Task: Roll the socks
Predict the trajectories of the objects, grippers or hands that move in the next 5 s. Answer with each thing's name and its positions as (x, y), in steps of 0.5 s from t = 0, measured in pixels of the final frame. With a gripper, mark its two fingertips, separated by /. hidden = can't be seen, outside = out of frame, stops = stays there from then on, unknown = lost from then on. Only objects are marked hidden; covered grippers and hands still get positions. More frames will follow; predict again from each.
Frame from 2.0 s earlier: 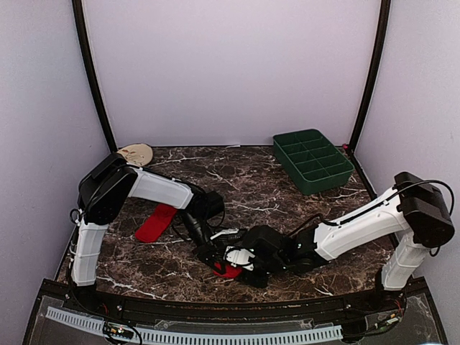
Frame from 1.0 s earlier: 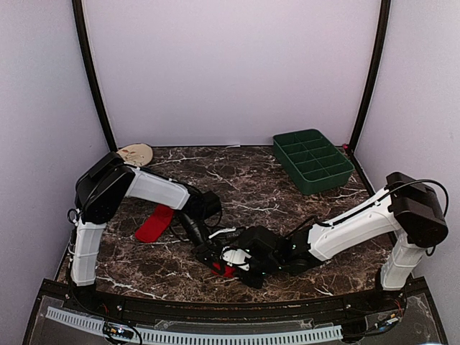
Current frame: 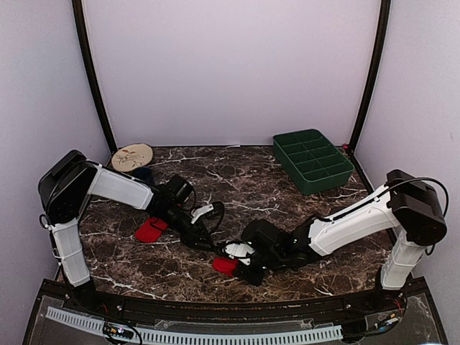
rolled red sock: (229, 265) (233, 262) (239, 263) (240, 265) stops
robot's left gripper: (212, 243)/(214, 249) (211, 238)/(212, 247) (225, 252)/(225, 265) (233, 251)/(229, 276) (235, 253)/(232, 276) (234, 261)/(231, 279) (235, 261)/(232, 277) (234, 268)/(231, 278) (234, 270)/(233, 275) (233, 270)/(232, 275) (231, 272)/(230, 275)
robot's right gripper: (233, 274)/(234, 272) (237, 272)/(238, 272) (243, 274)/(244, 274) (245, 277)/(245, 276) (246, 277)/(246, 276) (246, 277)/(246, 276) (244, 277)/(245, 276) (244, 277)/(244, 276) (243, 278)/(246, 275) (250, 273)/(254, 269) (260, 264)/(264, 258)

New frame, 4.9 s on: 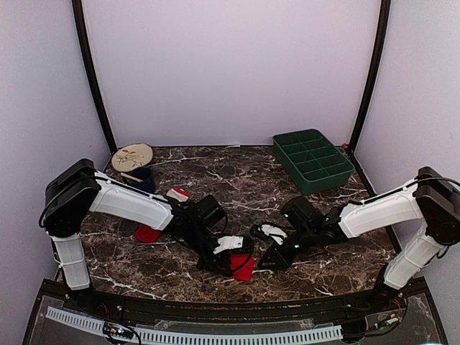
rolled red sock: (241, 267) (237, 267) (232, 271) (228, 274) (227, 276) (229, 271) (235, 263) (236, 265) (239, 266) (240, 271) (240, 274)
robot's left gripper: (231, 272)/(231, 275) (229, 273)/(228, 275) (225, 275)/(225, 276) (222, 279)/(222, 280) (223, 278)/(222, 279) (224, 269)/(224, 271) (223, 256)/(224, 263) (215, 237)/(219, 249) (225, 251)/(224, 271) (231, 261)/(227, 283) (236, 261)/(231, 283)
robot's right gripper: (259, 266)/(263, 261) (261, 265)/(267, 258) (245, 282)/(250, 273) (231, 285)/(237, 273) (232, 283)/(233, 279) (233, 278)/(233, 277) (238, 269)/(238, 268) (240, 270)/(240, 270) (244, 271)/(245, 271) (244, 274)/(244, 274) (245, 277)/(246, 277)

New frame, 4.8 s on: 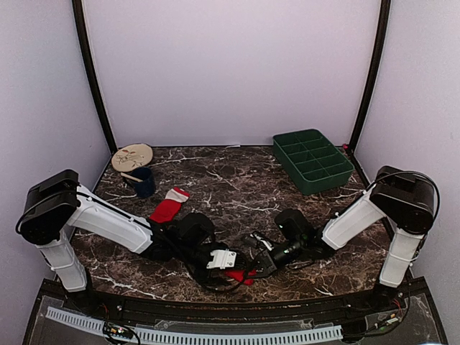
rolled red sock: (240, 274) (241, 275) (242, 276) (245, 277) (245, 274) (245, 265) (251, 221) (253, 197) (252, 189) (250, 186) (246, 180)
green divided tray: (313, 161) (313, 161) (313, 161) (313, 161) (313, 161) (313, 161) (313, 161) (313, 161) (313, 161) (313, 161) (297, 164)
robot's left gripper: (234, 262)/(230, 284) (240, 263)/(235, 281) (242, 273)/(238, 283) (244, 277)/(242, 281) (244, 279)/(243, 283) (236, 270)/(235, 273) (247, 233)/(247, 236) (250, 184)/(251, 186) (249, 183)/(250, 185) (244, 186)/(245, 188) (242, 180)/(243, 182)
robot's right gripper: (245, 276)/(245, 276) (246, 277)/(246, 277) (248, 278)/(248, 278) (249, 279)/(250, 279) (249, 274)/(253, 273) (258, 255)/(264, 254) (285, 198)/(295, 198) (322, 173)/(329, 175) (324, 176)/(330, 179) (321, 177)/(328, 181) (319, 177)/(320, 178)

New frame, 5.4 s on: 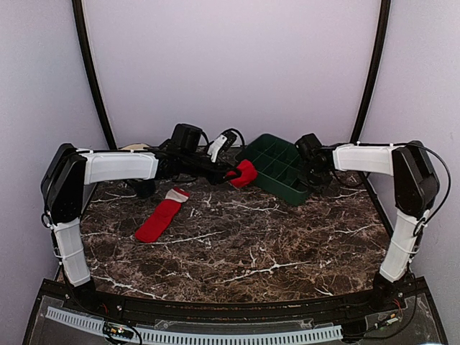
rolled red sock: (243, 173) (239, 169) (241, 179) (245, 180) (246, 182) (246, 185) (245, 188) (244, 191) (244, 193) stops
green divided tray: (280, 168) (251, 187) stops
robot's left gripper: (238, 173)/(239, 174) (235, 169)/(237, 170) (237, 180)/(239, 182) (239, 180)/(242, 182) (240, 186)/(243, 188) (242, 188)/(244, 190) (239, 192)/(242, 194) (239, 193)/(242, 195) (243, 197)/(248, 201) (240, 192)/(249, 198) (228, 179)/(245, 190)
robot's right gripper: (310, 185)/(311, 186) (282, 209)/(283, 209) (269, 211)/(277, 218) (273, 199)/(283, 207) (279, 193)/(290, 202) (286, 186)/(296, 195) (291, 185)/(301, 194) (292, 181)/(301, 190) (292, 178)/(301, 187) (293, 176)/(302, 184) (285, 170)/(296, 177)

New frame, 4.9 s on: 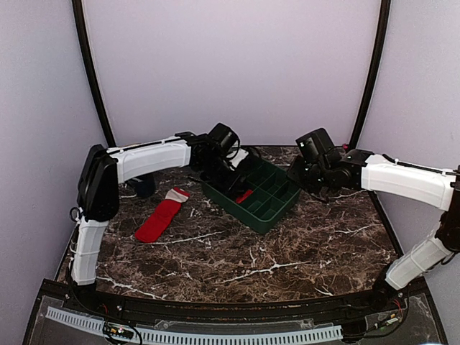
rolled red sock: (244, 196) (244, 196) (244, 196) (244, 196) (244, 196) (244, 194) (251, 184) (261, 174) (270, 169) (275, 167) hidden
red sock with white cuff: (162, 215) (162, 215) (162, 215) (162, 215) (162, 215) (162, 215) (164, 214) (176, 216) (199, 225) (213, 234) (220, 241)
green divided tray: (251, 190) (251, 190) (251, 190) (251, 190) (251, 190) (251, 188) (258, 180) (268, 171) (277, 167) (282, 165) (282, 165)
robot's left gripper: (233, 185)/(245, 192) (190, 134)/(213, 148) (163, 158)/(187, 164) (152, 199)/(177, 202) (147, 211)/(172, 211) (147, 226)/(172, 225) (153, 226)/(175, 226) (168, 229)/(188, 231) (194, 240)/(211, 246) (208, 252)/(216, 255) (215, 258)/(222, 262)
robot's right gripper: (287, 172)/(297, 179) (274, 147)/(298, 158) (249, 151)/(268, 152) (246, 179)/(259, 175) (248, 187)/(258, 183) (252, 183)/(253, 183) (256, 175)/(256, 175) (267, 165)/(268, 165) (279, 161)/(282, 160) (280, 158)/(287, 156) (279, 149)/(287, 148)

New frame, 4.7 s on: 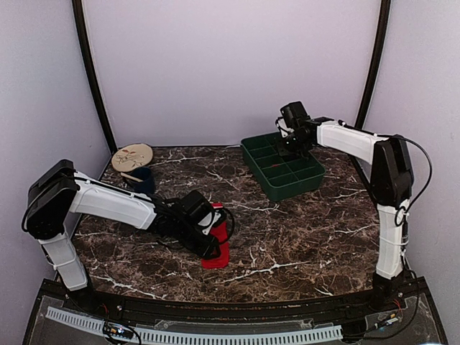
red sock with white cuff: (216, 236) (223, 245) (228, 258) (225, 259) stops
robot's left gripper: (211, 254)/(218, 257) (219, 263)/(225, 268) (224, 277)/(229, 284) (217, 252)/(227, 261) (181, 255)/(191, 260) (169, 257)/(184, 262) stops
robot's right gripper: (279, 151)/(287, 149) (273, 155)/(282, 154) (268, 181)/(277, 178) (263, 217)/(273, 212) (235, 278)/(243, 269) (219, 303)/(225, 292) (220, 297)/(226, 285) (222, 299)/(226, 288) (224, 295)/(227, 285) (224, 295)/(225, 290) (223, 290)/(223, 290)

